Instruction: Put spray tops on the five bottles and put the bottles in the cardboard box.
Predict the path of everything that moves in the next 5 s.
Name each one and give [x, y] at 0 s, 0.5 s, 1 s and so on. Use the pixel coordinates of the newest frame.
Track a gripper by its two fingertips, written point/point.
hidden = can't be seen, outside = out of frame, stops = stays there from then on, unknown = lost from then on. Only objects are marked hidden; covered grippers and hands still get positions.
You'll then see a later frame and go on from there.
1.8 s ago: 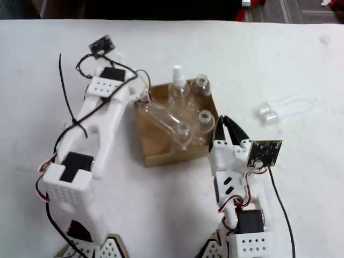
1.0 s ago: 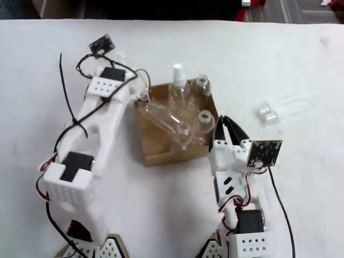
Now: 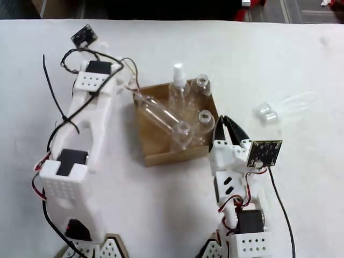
clear bottle with spray top: [154, 110] [154, 110] [154, 110] [157, 109] [168, 108] [179, 110] [182, 110] [184, 111] [184, 111] [190, 109] [193, 110]
left gripper: [124, 95]/[131, 87] [125, 95]/[132, 87] [126, 95]/[133, 87] [131, 93]/[138, 85] [148, 90]/[157, 84] [165, 91]/[175, 86] [171, 92]/[181, 88] [176, 95]/[187, 91] [176, 95]/[187, 92] [182, 93]/[193, 92] [188, 94]/[198, 95]

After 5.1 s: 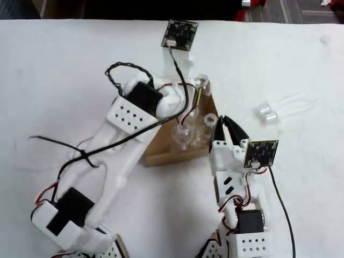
left gripper: [189, 94]/[199, 96] [188, 91]/[198, 94] [189, 93]/[199, 97] [190, 93]/[203, 101] [188, 90]/[209, 105] [170, 83]/[191, 93] [110, 90]/[130, 95] [51, 112]/[68, 121] [45, 134]/[55, 154] [57, 140]/[64, 157] [68, 146]/[73, 160]

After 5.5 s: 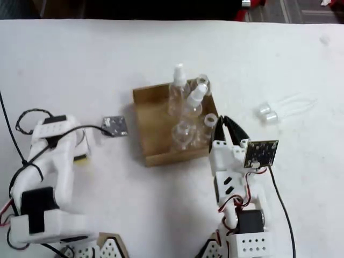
white spray top with tube: hidden [117, 110] [139, 92] [185, 66] [196, 68] [196, 80] [195, 93] [192, 104] [189, 112] [187, 115] [186, 118]
left gripper: [80, 152]/[82, 163] [107, 113]/[117, 123] [142, 75]/[156, 83] [187, 48]/[202, 56] [198, 52]/[212, 58] [197, 66]/[211, 72] [196, 80]/[209, 86] [192, 93]/[205, 99] [190, 100]/[203, 106] [182, 100]/[198, 107] [166, 97]/[188, 105]

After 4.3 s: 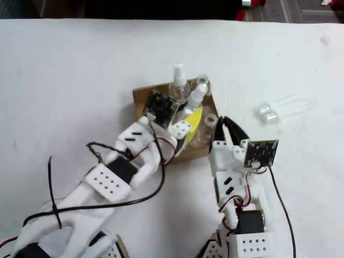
left gripper: [189, 102]/[202, 108] [173, 98]/[192, 106] [157, 95]/[181, 104] [144, 89]/[155, 93] [127, 81]/[130, 82] [113, 74]/[117, 76] [115, 73]/[119, 73] [117, 71]/[121, 72] [116, 70]/[119, 71] stops
right gripper: [221, 116]/[225, 116] [221, 116]/[225, 116] [222, 116]/[225, 116] [223, 115]/[227, 115] [238, 113]/[242, 114] [260, 107]/[268, 107] [274, 96]/[289, 97] [281, 98]/[298, 92] [275, 106]/[288, 95] [266, 113]/[275, 100] [258, 118]/[265, 103]

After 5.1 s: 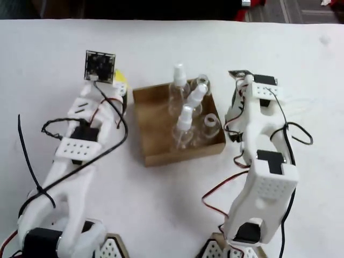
white spray top with tube: [185, 119] [182, 120] [175, 119] stops
white spray top with tube: [276, 105] [276, 105] [276, 105] [276, 105] hidden hidden hidden hidden hidden hidden [264, 16]
left gripper: [113, 69]/[117, 70] [113, 69]/[117, 70] [115, 69]/[119, 70] [115, 69]/[119, 70] [115, 66]/[119, 67] [120, 63]/[124, 64] stops
right gripper: [257, 118]/[263, 103] [254, 119]/[260, 104] [252, 119]/[257, 105] [262, 113]/[268, 100] [266, 112]/[271, 100] [266, 116]/[270, 103] [267, 117]/[269, 106] [266, 101]/[269, 93] [263, 60]/[271, 54] [257, 21]/[266, 16] [261, 3]/[274, 2]

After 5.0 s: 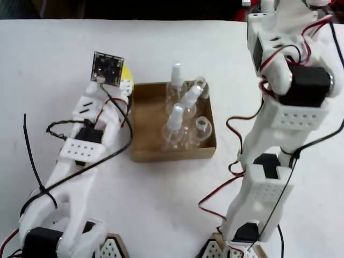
white spray top with tube: [264, 16] [276, 27] [259, 24] [242, 20] [236, 20] [237, 23] [237, 23] [231, 27] [222, 37] [218, 49] [212, 56]
right gripper: [261, 3]/[274, 2] [275, 0]/[292, 0] [259, 0]/[275, 0] [243, 0]/[258, 1] [237, 3]/[251, 6] [237, 6]/[250, 12] [236, 5]/[250, 11] [231, 9]/[244, 15] [220, 20]/[233, 25] [217, 34]/[229, 38] [210, 40]/[223, 44]

